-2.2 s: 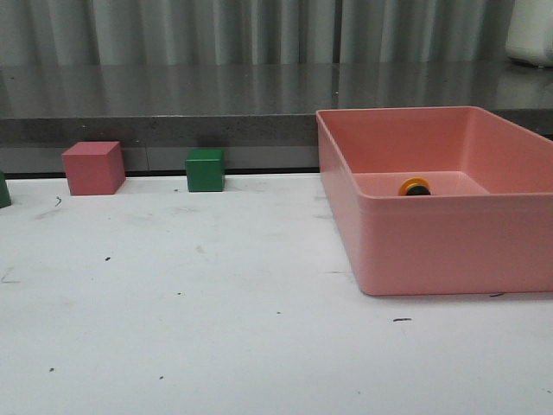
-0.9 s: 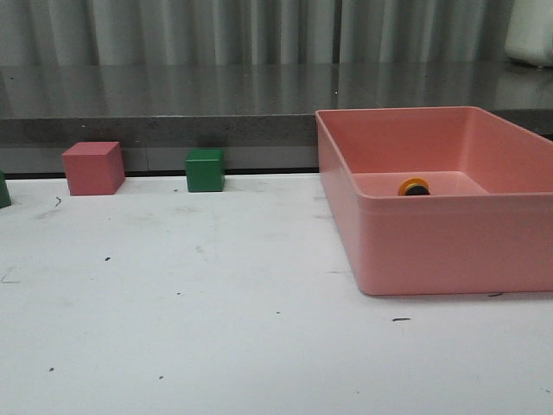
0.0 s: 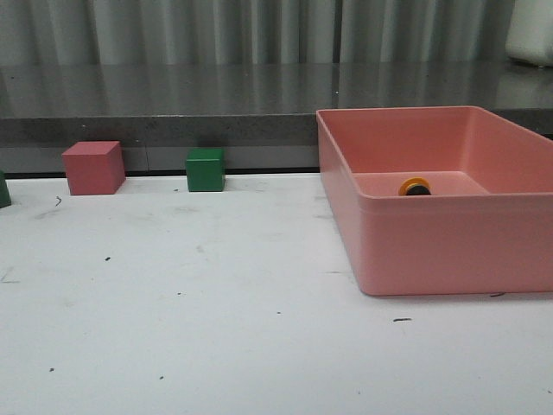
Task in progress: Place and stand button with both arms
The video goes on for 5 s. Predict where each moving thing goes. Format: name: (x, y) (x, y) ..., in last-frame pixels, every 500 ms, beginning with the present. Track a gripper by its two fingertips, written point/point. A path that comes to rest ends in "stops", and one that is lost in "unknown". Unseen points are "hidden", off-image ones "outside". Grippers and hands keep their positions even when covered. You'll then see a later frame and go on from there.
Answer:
yellow-capped push button: (420, 200) (420, 200) (420, 200) (420, 200) (420, 200) (420, 200) (421, 191) (422, 170) (424, 150) (374, 128) (251, 104)
robot's right gripper: outside outside outside outside (446, 110)/(505, 111) (411, 170)/(463, 168) (402, 204)/(453, 203) (403, 211)/(440, 212) (409, 209)/(441, 209) (362, 99)/(397, 101) (227, 106)/(270, 104)

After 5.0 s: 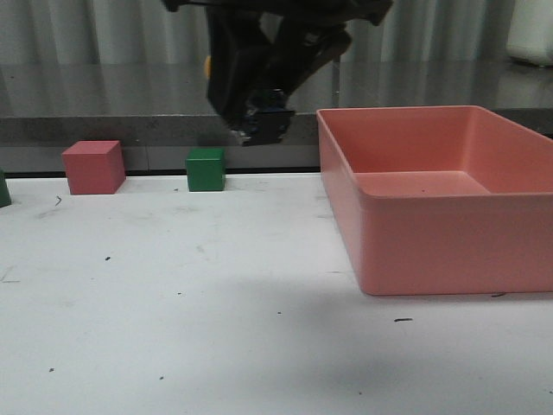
yellow-capped push button: (251, 104) (194, 170) (137, 237) (132, 258) (132, 268) stops
robot's right gripper: (227, 106)/(270, 104) (152, 184)/(195, 178) (113, 241)/(157, 243) (110, 255)/(151, 264) (102, 267)/(159, 279) (82, 141)/(149, 142) outside outside outside outside outside

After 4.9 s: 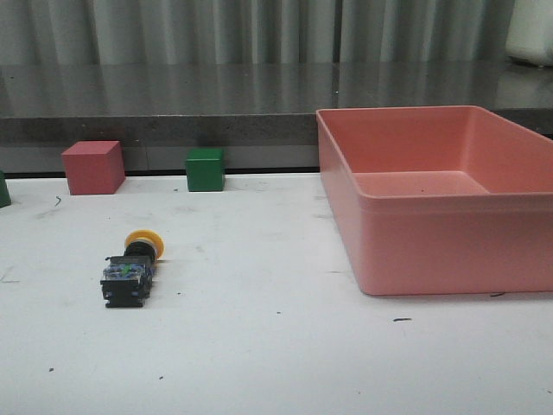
yellow-capped push button: (131, 269) (131, 269) (131, 269) (131, 269) (131, 269) (122, 250) (82, 193) (30, 156) (20, 168) (10, 180) (42, 221)
robot's left gripper: outside outside/(44, 105) (69, 188)/(135, 184) (101, 244)/(164, 243) (108, 270)/(161, 269) (119, 268)/(152, 267) (90, 179)/(120, 182) outside/(22, 114) outside outside/(19, 166) (34, 207)/(63, 214)

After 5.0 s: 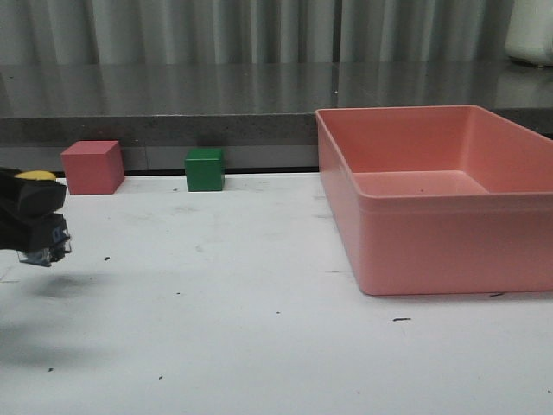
yellow-capped push button: (41, 220) (45, 253) (35, 256) stops
robot's left gripper: (33, 202)/(63, 209) (40, 239)/(68, 246) (32, 238)/(75, 249) outside/(42, 159) outside outside stops

